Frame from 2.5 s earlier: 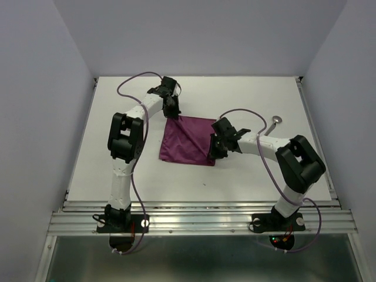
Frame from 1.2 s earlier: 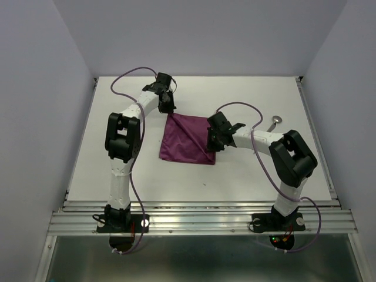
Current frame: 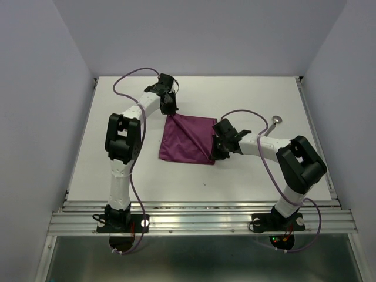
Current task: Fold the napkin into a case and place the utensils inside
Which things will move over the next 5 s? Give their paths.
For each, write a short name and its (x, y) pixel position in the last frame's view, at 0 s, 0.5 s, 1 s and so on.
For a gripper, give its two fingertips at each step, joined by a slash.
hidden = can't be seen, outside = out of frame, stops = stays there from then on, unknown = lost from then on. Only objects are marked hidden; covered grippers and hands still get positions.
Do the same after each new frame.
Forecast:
robot's left gripper: (174, 114)/(174, 114) (173, 116)/(173, 116) (173, 117)/(173, 117) (174, 113)/(174, 113) (170, 115)/(170, 115) (168, 113)/(168, 113) (168, 114)/(168, 114) (170, 121)/(170, 121) (174, 118)/(174, 118) (179, 125)/(179, 125) (183, 117)/(183, 117)
robot's right gripper: (211, 158)/(211, 158) (202, 141)/(203, 142) (201, 147)/(202, 147) (192, 130)/(193, 130) (190, 135)/(190, 135) (195, 132)/(196, 132) (203, 150)/(204, 150) (205, 151)/(205, 151) (199, 144)/(200, 144) (200, 146)/(201, 146) (216, 130)/(221, 131)

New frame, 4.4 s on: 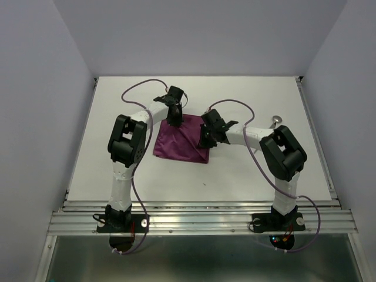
robot's left gripper: (179, 126)/(179, 126) (181, 120)/(181, 120) (186, 119)/(186, 119) (183, 127)/(189, 127) (183, 133)/(189, 133) (189, 143)/(203, 147) (192, 147)/(206, 152) (198, 152)/(208, 156) (199, 153)/(207, 156) (200, 154)/(207, 157) (201, 155)/(206, 157)
robot's right gripper: (199, 146)/(199, 146) (214, 130)/(217, 131) (211, 132)/(220, 134) (210, 126)/(218, 129) (206, 125)/(208, 126) stops

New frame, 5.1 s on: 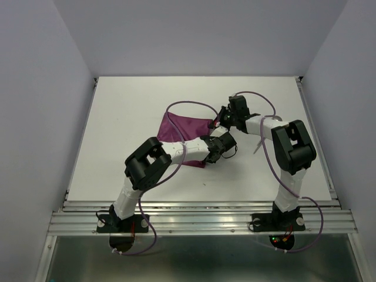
purple cloth napkin: (184, 140) (187, 140) (189, 140) (190, 141) (198, 141) (227, 143) (256, 142) (265, 139) (256, 144) (240, 147) (229, 150)
robot's left gripper: (202, 155)/(206, 156) (203, 156)/(203, 156) (207, 154)/(207, 154) (207, 155)/(207, 155) (214, 148)/(214, 148) (235, 134)/(235, 134) (257, 142)/(257, 142) (271, 144)/(271, 144) (255, 144)/(255, 144) (226, 146)/(226, 146) (215, 153)/(215, 153)
robot's right gripper: (208, 127)/(208, 127) (206, 125)/(212, 129) (206, 131)/(216, 138) (211, 134)/(211, 134) (217, 126)/(217, 126) (241, 113)/(241, 113) (267, 113)/(267, 113) (279, 111)/(279, 111) (258, 114)/(258, 114) (226, 121)/(226, 121) (214, 128)/(214, 128)

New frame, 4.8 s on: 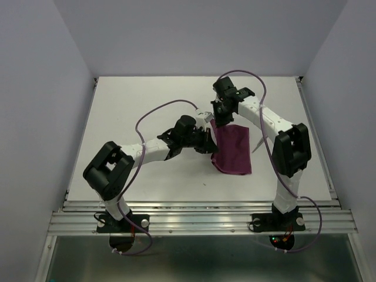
purple cloth napkin: (231, 149) (226, 151) (224, 152) (221, 152) (218, 151) (215, 149) (213, 148) stops
robot's left gripper: (219, 151)/(219, 151) (207, 154)/(207, 154) (204, 157)/(204, 157) (200, 160)/(200, 160) (196, 164)/(199, 164) (191, 165)/(202, 165) (182, 163)/(194, 163) (178, 134)/(178, 134) (183, 125)/(183, 125) (183, 130)/(183, 130) (183, 129)/(183, 129)
robot's right gripper: (217, 125)/(217, 125) (208, 130)/(208, 130) (203, 134)/(203, 134) (198, 136)/(198, 136) (194, 136)/(194, 136) (192, 132)/(192, 132) (184, 133)/(193, 132) (189, 124)/(197, 124) (188, 129)/(195, 129) (187, 132)/(193, 132) (189, 132)/(190, 132)

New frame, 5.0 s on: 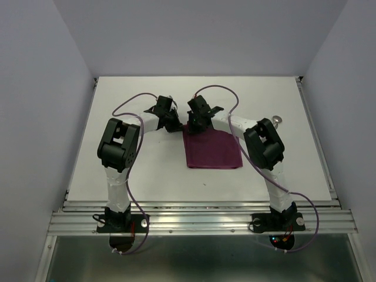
purple cloth napkin: (212, 147) (211, 147) (211, 147) (210, 148) (210, 148) (207, 147) (204, 145) stops
robot's left gripper: (183, 129)/(183, 129) (184, 129)/(184, 129) (184, 128)/(184, 128) (184, 128)/(184, 128) (184, 128)/(184, 128) (178, 129)/(181, 128) (171, 130)/(178, 126) (169, 130)/(178, 126) (174, 128)/(176, 127) (181, 126)/(181, 126) (176, 126)/(185, 124)
robot's right gripper: (189, 132)/(190, 132) (189, 132)/(189, 132) (187, 133)/(187, 133) (184, 131)/(184, 131) (183, 132)/(183, 132) (182, 135)/(184, 135) (190, 122)/(195, 122) (212, 123)/(217, 124) (215, 122)/(221, 123) (219, 123)/(224, 124) (223, 119)/(228, 120)

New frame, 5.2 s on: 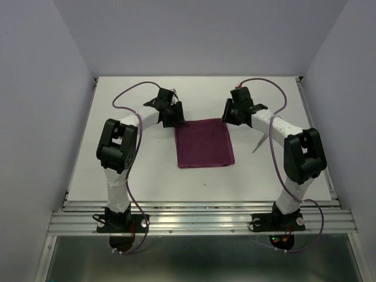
robot's left gripper: (175, 126)/(185, 123) (174, 125)/(187, 122) (175, 125)/(187, 122) (171, 125)/(175, 123) (172, 124)/(172, 124) stops
robot's right gripper: (223, 119)/(228, 121) (205, 123)/(210, 124) (191, 136)/(195, 137) (192, 135)/(197, 136) (187, 128)/(192, 129) (176, 126)/(181, 127) (175, 127)/(178, 127) (177, 128)/(177, 128) stops

